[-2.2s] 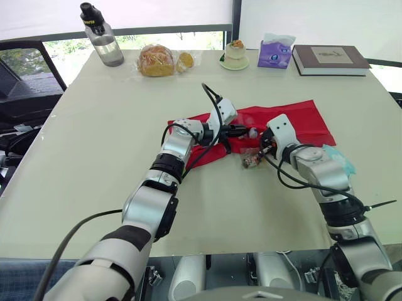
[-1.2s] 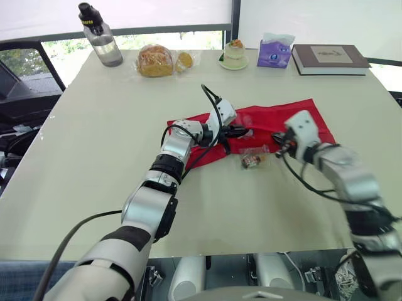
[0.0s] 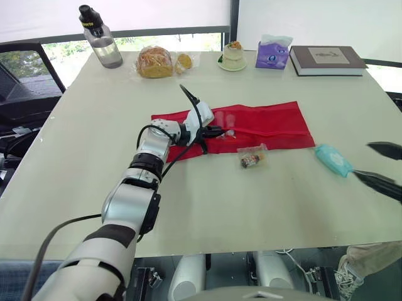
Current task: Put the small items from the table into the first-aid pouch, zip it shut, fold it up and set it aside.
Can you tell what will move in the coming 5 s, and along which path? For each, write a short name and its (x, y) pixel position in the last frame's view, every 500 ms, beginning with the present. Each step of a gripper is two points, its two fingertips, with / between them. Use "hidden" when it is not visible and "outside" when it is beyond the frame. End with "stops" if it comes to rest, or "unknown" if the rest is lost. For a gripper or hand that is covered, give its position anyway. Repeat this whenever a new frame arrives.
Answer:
red first-aid pouch: (233, 130) (234, 129) (234, 129) (238, 130) (244, 132) (246, 134) (240, 136) (237, 140) (242, 145) stops
small bottle in clear wrapper: (252, 157) (254, 157) (254, 157) (261, 146) (260, 141) (259, 143) (264, 141) (265, 139) (266, 142) (272, 145) (272, 148)
small white tube: (231, 125) (232, 125) (234, 125) (238, 125) (244, 126) (247, 128) (243, 126) (242, 126) (247, 130) stops
green ring zipper pull: hidden hidden (153, 158) (157, 159) (162, 164) hidden hidden (181, 199) (180, 202) (182, 206) (180, 205)
left gripper: (227, 130)/(227, 132) (228, 130)/(228, 132) (231, 131)/(231, 133) (235, 132)/(235, 134) (242, 135)/(242, 137) (246, 138)/(246, 140) (246, 140)/(246, 142) (249, 143)/(249, 145) (253, 149)/(253, 150) stops
right gripper: (366, 144)/(352, 171) (292, 143)/(283, 171) (255, 146)/(254, 172) (261, 143)/(260, 156) (261, 143)/(260, 147) (261, 145)/(259, 149) (263, 141)/(261, 145) (262, 138)/(260, 141) (262, 139)/(260, 141) (267, 147)/(265, 149) (275, 152)/(273, 155)

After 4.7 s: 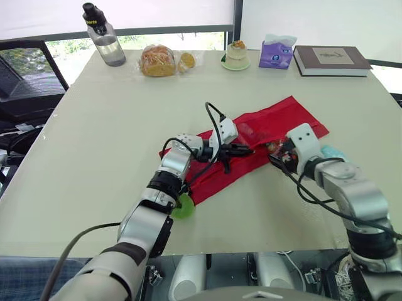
red first-aid pouch: (244, 147) (242, 147) (239, 146) (235, 146) (232, 150) (227, 150) (224, 141) (221, 135) (219, 138) stops
small bottle in clear wrapper: (274, 147) (271, 148) (266, 145) (262, 141) (259, 142) (252, 145) (249, 139) (245, 136) (241, 141) (239, 145) (239, 146)
small white tube: (248, 132) (246, 133) (242, 132) (238, 133) (235, 136) (227, 136) (224, 128) (221, 122) (219, 125) (218, 128) (221, 128)
green ring zipper pull: (182, 206) (179, 204) (182, 211) (187, 219) (194, 229) (175, 221) (167, 203) (159, 187) (151, 187) stops
left gripper: (254, 150)/(254, 152) (251, 150)/(251, 152) (249, 150)/(249, 152) (248, 150)/(248, 152) (246, 153)/(246, 155) (235, 152)/(235, 155) (230, 142)/(230, 144) (225, 134)/(225, 136) (220, 135)/(220, 137) (218, 138)/(218, 140) (221, 139)/(221, 141)
right gripper: (270, 154)/(268, 156) (279, 151)/(277, 154) (269, 145)/(267, 148) (261, 140)/(259, 142) (261, 140)/(259, 142) (268, 148)/(265, 151) (263, 149)/(261, 151) (258, 150)/(255, 152) (249, 151)/(247, 153) (243, 152)/(240, 154) (241, 150)/(238, 151)

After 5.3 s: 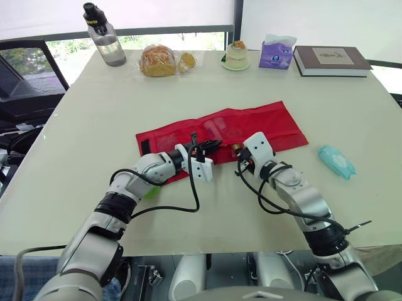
red first-aid pouch: (222, 140) (224, 142) (226, 142) (228, 142) (224, 140) (218, 138) (212, 135) (216, 136) (216, 136) (213, 136) (208, 136)
small bottle in clear wrapper: (237, 145) (236, 140) (237, 138) (237, 132) (232, 129) (227, 128) (221, 126) (224, 126) (224, 125) (221, 125) (217, 125)
small white tube: (222, 128) (224, 128) (226, 129) (227, 129) (222, 128) (217, 127) (211, 126) (213, 126) (213, 126) (211, 126) (207, 125)
green ring zipper pull: (148, 186) (149, 186) (150, 186) (151, 185) (144, 179) (134, 171) (124, 163) (127, 164) (127, 164) (123, 164) (119, 163)
left gripper: (222, 140)/(222, 142) (224, 142)/(224, 144) (226, 142)/(226, 144) (227, 142)/(227, 144) (220, 135)/(222, 144) (210, 125)/(216, 143) (201, 115)/(210, 142) (245, 116)/(253, 144) (258, 121)/(263, 140) (252, 123)/(255, 134) (244, 123)/(246, 130)
right gripper: (240, 151)/(237, 153) (235, 144)/(233, 146) (237, 141)/(234, 143) (237, 137)/(235, 139) (265, 143)/(256, 150) (299, 151)/(281, 165) (333, 159)/(307, 179) (335, 159)/(308, 181) (338, 156)/(309, 178) (345, 157)/(315, 177) (356, 163)/(326, 179)

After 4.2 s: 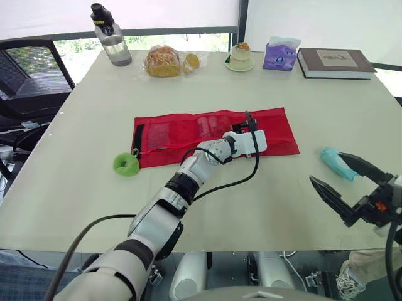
red first-aid pouch: (215, 136) (211, 136) (207, 136) (199, 135) (194, 135) (192, 135) (190, 134) (193, 135) (198, 137) (202, 138) (208, 140)
small bottle in clear wrapper: (224, 125) (219, 125) (215, 125) (209, 124) (204, 124) (201, 124) (200, 124) (203, 124) (208, 125) (212, 126) (219, 127)
teal wipes packet: (339, 164) (339, 163) (339, 163) (339, 163) (339, 163) (339, 163) (330, 160) (296, 156) (260, 148) (258, 135) (264, 134)
small white tube: (213, 126) (209, 126) (205, 125) (199, 124) (194, 124) (192, 124) (190, 124) (193, 125) (198, 126) (202, 127) (209, 128)
green ring zipper pull: (126, 164) (122, 164) (117, 163) (110, 162) (104, 161) (101, 161) (99, 161) (101, 162) (105, 163) (110, 165) (118, 166)
left gripper: (256, 123)/(261, 137) (248, 123)/(252, 132) (241, 123)/(243, 128) (232, 124)/(234, 126) (226, 123)/(228, 126) (224, 123)/(226, 125) (223, 122)/(225, 124) (226, 120)/(228, 123) (231, 119)/(233, 122) (236, 119)/(238, 122) (242, 119)/(245, 121)
right gripper: (338, 153)/(309, 176) (349, 159)/(320, 177) (360, 165)/(330, 179) (385, 168)/(356, 183) (382, 163)/(355, 179) (360, 162)/(336, 174) (339, 164)/(327, 171) (303, 161)/(299, 166) (267, 153)/(264, 157) (263, 142)/(259, 147) (275, 147)/(266, 153)

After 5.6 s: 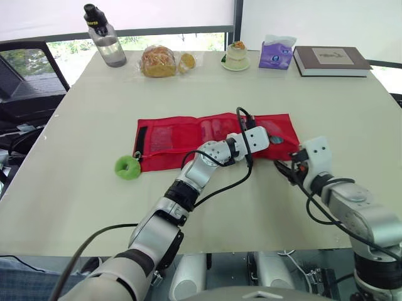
red first-aid pouch: (216, 141) (217, 141) (214, 141) (251, 148) (288, 151) (288, 151) (289, 152) (294, 152) (298, 153) (300, 153) (302, 154)
small bottle in clear wrapper: (226, 128) hidden (226, 130) (261, 139) (295, 140) (296, 140) (297, 140) (300, 141) (305, 142) (307, 142) (309, 143)
teal wipes packet: (272, 134) (271, 132) (268, 133) (307, 137) (340, 139) (340, 139) (342, 139) (345, 141) (350, 140) (352, 139) (354, 140)
small white tube: (217, 129) hidden (214, 130) (249, 138) (283, 140) (283, 140) (284, 140) (288, 142) (293, 142) (295, 142) (298, 142)
green ring zipper pull: (128, 167) (126, 169) (126, 169) (160, 173) (199, 179) (200, 179) (201, 178) (204, 177) (212, 181) (214, 182) (217, 182)
left gripper: (251, 118)/(253, 121) (246, 132)/(250, 159) (210, 121)/(218, 148) (212, 129)/(217, 159) (210, 130)/(218, 160) (188, 135)/(203, 154) (172, 142)/(189, 148) (195, 150)/(210, 152) (207, 151)/(216, 154) (212, 150)/(217, 154) (218, 150)/(223, 154)
right gripper: (290, 154)/(274, 161) (305, 152)/(292, 156) (293, 151)/(289, 153) (335, 159)/(332, 161) (372, 157)/(369, 159) (372, 151)/(343, 162) (336, 142)/(315, 163) (313, 139)/(296, 167) (306, 136)/(288, 166) (301, 135)/(284, 165) (299, 134)/(281, 165)

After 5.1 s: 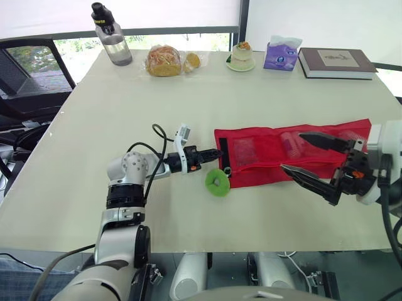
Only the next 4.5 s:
red first-aid pouch: (303, 154) (306, 153) (305, 153) (306, 153) (307, 153) (306, 154) (302, 151) (299, 149) (297, 149) (294, 148)
small bottle in clear wrapper: (310, 143) (312, 143) (311, 143) (312, 143) (313, 143) (312, 143) (308, 141) (306, 140) (304, 140) (301, 139)
teal wipes packet: (355, 140) (357, 140) (357, 140) (358, 140) (358, 140) (357, 140) (354, 138) (351, 137) (348, 136) (345, 135)
small white tube: (298, 142) (300, 142) (300, 142) (301, 142) (301, 143) (300, 143) (297, 141) (294, 140) (293, 140) (290, 139)
left gripper: (219, 150)/(224, 154) (227, 149)/(231, 151) (217, 143)/(222, 145) (224, 146)/(226, 149) (234, 146)/(235, 149) (245, 152)/(246, 154) (240, 152)/(240, 154) (236, 151)/(237, 153) (234, 151)/(235, 153) (232, 152)/(232, 154)
right gripper: (298, 134)/(280, 165) (300, 135)/(281, 164) (300, 136)/(280, 166) (300, 135)/(281, 166) (301, 135)/(282, 164) (304, 135)/(283, 163) (281, 138)/(263, 167) (240, 161)/(229, 191) (220, 175)/(214, 202) (224, 178)/(220, 189)

